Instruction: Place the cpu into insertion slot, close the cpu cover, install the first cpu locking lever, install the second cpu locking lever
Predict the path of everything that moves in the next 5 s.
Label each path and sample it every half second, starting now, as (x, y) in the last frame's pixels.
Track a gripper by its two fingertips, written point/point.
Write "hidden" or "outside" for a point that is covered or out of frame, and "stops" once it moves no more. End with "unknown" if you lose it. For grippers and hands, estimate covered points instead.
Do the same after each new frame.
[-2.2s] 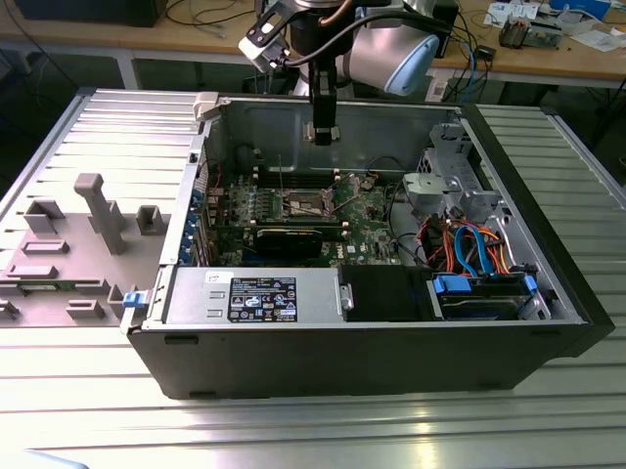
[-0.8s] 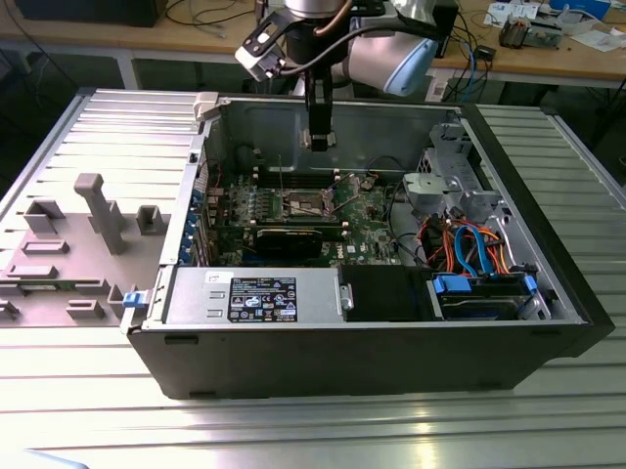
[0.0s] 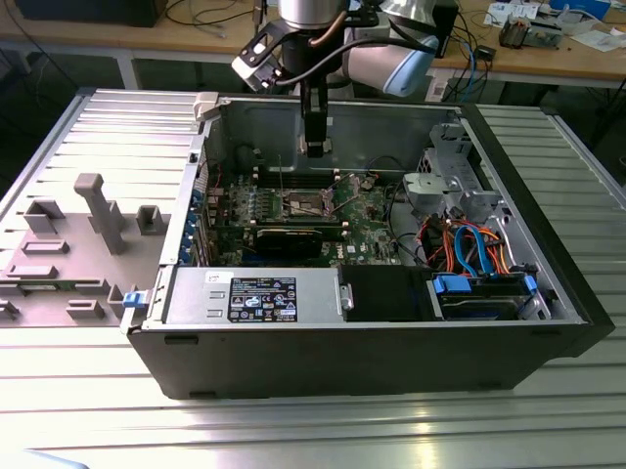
silver cpu chip: (315, 146) (315, 148) (314, 150) (314, 152) (314, 154) (313, 156) (313, 156) (313, 156) (313, 157) (313, 159) (312, 162)
gripper: (313, 164)/(312, 145) (313, 170)/(312, 150) (313, 170)/(312, 150) (313, 170)/(311, 150) (313, 171)/(311, 152) (312, 174)/(311, 155) (312, 174)/(311, 155) (312, 174)/(311, 155) (312, 174)/(311, 155) (312, 177)/(311, 157) (312, 181)/(310, 161)

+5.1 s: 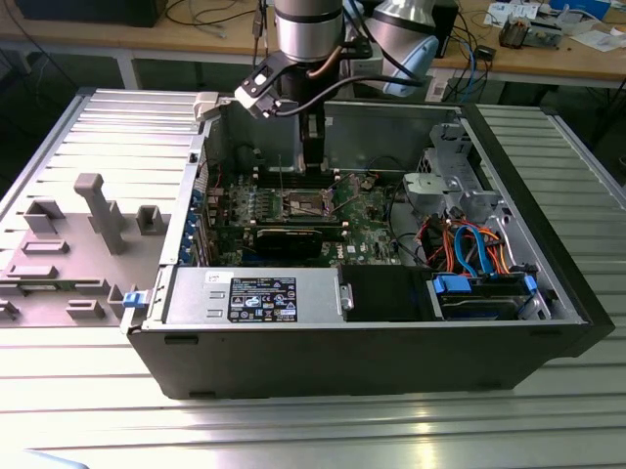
silver cpu chip: (312, 163) (312, 164) (311, 165) (311, 166) (311, 168) (310, 173) (310, 177) (309, 182) (309, 186) stops
gripper: (312, 181)/(310, 162) (311, 184)/(310, 164) (311, 184)/(310, 165) (311, 184)/(310, 165) (311, 185)/(310, 166) (311, 189)/(310, 170) (311, 192)/(309, 173) (310, 196)/(308, 177) (309, 201)/(308, 182) stops

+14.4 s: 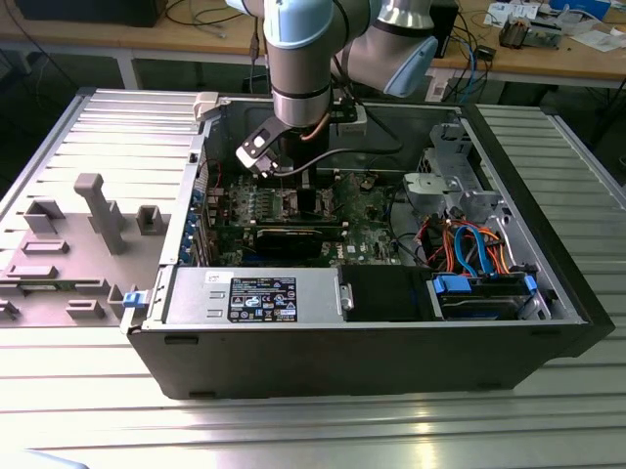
gripper: (306, 219)/(305, 199) (306, 220)/(304, 196) (306, 219)/(304, 195) (306, 219)/(304, 194) (306, 219)/(304, 194) (306, 220)/(304, 192) (306, 218)/(304, 191) (307, 218)/(305, 191) (307, 218)/(305, 191) (306, 216)/(304, 189) (305, 212)/(303, 185)

